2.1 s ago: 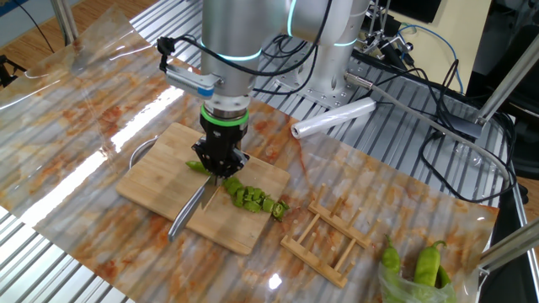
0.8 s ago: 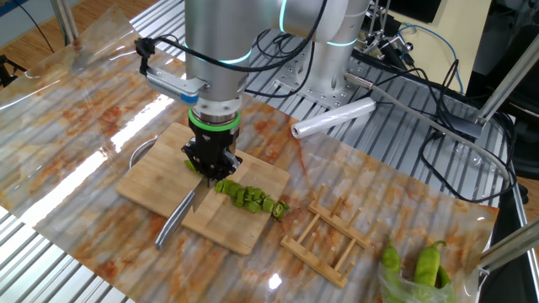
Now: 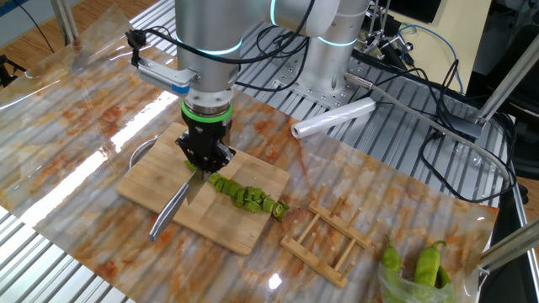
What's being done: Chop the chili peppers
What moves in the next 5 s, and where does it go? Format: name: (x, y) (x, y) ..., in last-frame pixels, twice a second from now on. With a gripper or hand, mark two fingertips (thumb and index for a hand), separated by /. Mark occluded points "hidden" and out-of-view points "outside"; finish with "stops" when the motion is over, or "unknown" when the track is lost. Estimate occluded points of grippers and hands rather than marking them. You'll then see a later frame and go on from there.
steel cleaver: (195, 183) (195, 183) (195, 183) (195, 186) (195, 188) (196, 185) (199, 184) (203, 181) (205, 187) stops
gripper: (205, 178)/(204, 178) (204, 177)/(204, 176) (204, 179)/(203, 179) (205, 184)/(205, 184) (205, 184)/(205, 184) (204, 182)/(204, 182) (208, 182)/(207, 182) (213, 180)/(213, 180) (214, 187)/(214, 186) stops

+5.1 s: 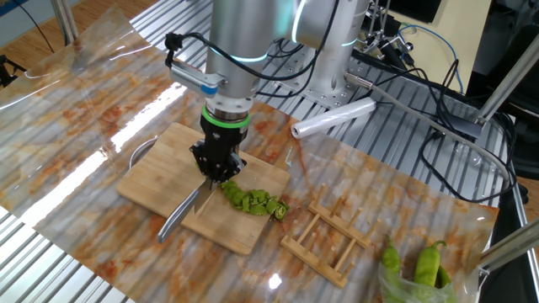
steel cleaver: (205, 189) (203, 191) (202, 191) (200, 192) (200, 188) (200, 183) (197, 180) (198, 178) (201, 175) (203, 177) (205, 180)
green chili pepper: (211, 173) (211, 173) (210, 173) (210, 173) (210, 171) (209, 170) (209, 170) (209, 170) (209, 170) (206, 168) (203, 165)
gripper: (213, 187)/(213, 187) (214, 189)/(213, 189) (214, 186)/(214, 186) (210, 187)/(210, 186) (211, 184)/(211, 184) (210, 179)/(210, 179) (207, 177)/(207, 177) (211, 175)/(210, 174) (211, 172)/(211, 172) (214, 175)/(213, 175) (214, 179)/(213, 179)

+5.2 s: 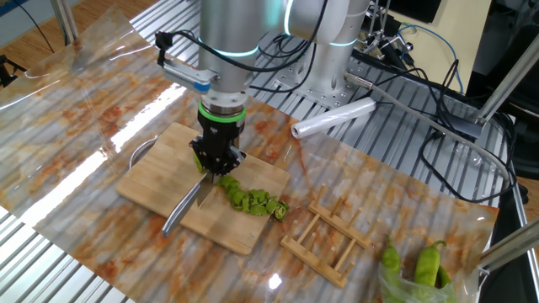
steel cleaver: (205, 182) (201, 179) (195, 175) (193, 163) (192, 138) (189, 125) (189, 126) (189, 126) (189, 122) (190, 119) (190, 115)
human hand: outside outside outside outside outside outside (165, 255)/(184, 238) (186, 203)/(205, 187) (193, 182)/(205, 169) (179, 192)/(190, 179) (138, 239)/(149, 224)
gripper: (215, 182)/(215, 181) (208, 180)/(208, 180) (209, 171)/(209, 171) (209, 157)/(209, 156) (205, 129)/(204, 129) (203, 122)/(203, 121) (201, 119)/(200, 119) (201, 119)/(201, 119) (200, 114)/(200, 114) (201, 113)/(201, 112) (203, 109)/(203, 109)

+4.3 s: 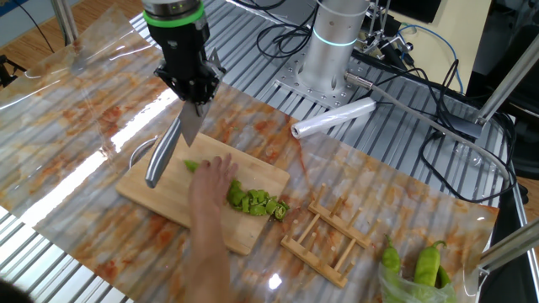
steel cleaver: (190, 120) (190, 118) (190, 110) (195, 106) (201, 122) (200, 135) (196, 148) (194, 157) (193, 160) stops
human hand: (195, 173)/(205, 162) (155, 220)/(166, 204) (111, 270)/(122, 256) outside outside outside outside outside outside outside outside
gripper: (201, 114)/(201, 114) (203, 111)/(202, 111) (207, 104)/(207, 104) (217, 101)/(216, 101) (219, 119)/(219, 119) (221, 129)/(221, 129) (212, 142)/(212, 141) (205, 148)/(205, 148) (203, 153)/(203, 153) (203, 157)/(202, 156) (200, 162)/(199, 161)

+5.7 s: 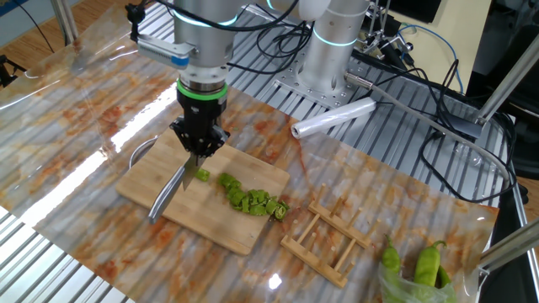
steel cleaver: (190, 167) (189, 169) (187, 169) (188, 170) (190, 176) (190, 179) (191, 179) stops
gripper: (198, 165)/(198, 164) (198, 165)/(197, 165) (196, 165)/(196, 165) (197, 166)/(197, 166) (198, 173)/(198, 172) (199, 175)/(198, 175) (202, 176)/(201, 175) (200, 179)/(199, 179) (201, 176)/(201, 176) (203, 176)/(203, 176) (207, 182)/(206, 181)

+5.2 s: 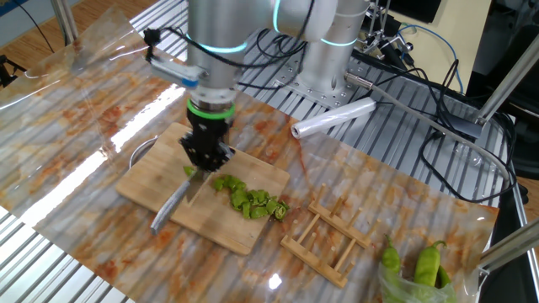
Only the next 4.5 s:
steel cleaver: (195, 180) (198, 181) (194, 176) (189, 170) (185, 167) (184, 166) (184, 170) (184, 173) stops
gripper: (203, 178)/(203, 177) (207, 177)/(206, 177) (204, 171)/(204, 171) (197, 165)/(197, 165) (193, 163)/(193, 163) (193, 164)/(192, 164) (194, 170)/(194, 170) (194, 170)/(194, 170) (196, 169)/(195, 169) (194, 174)/(194, 174)

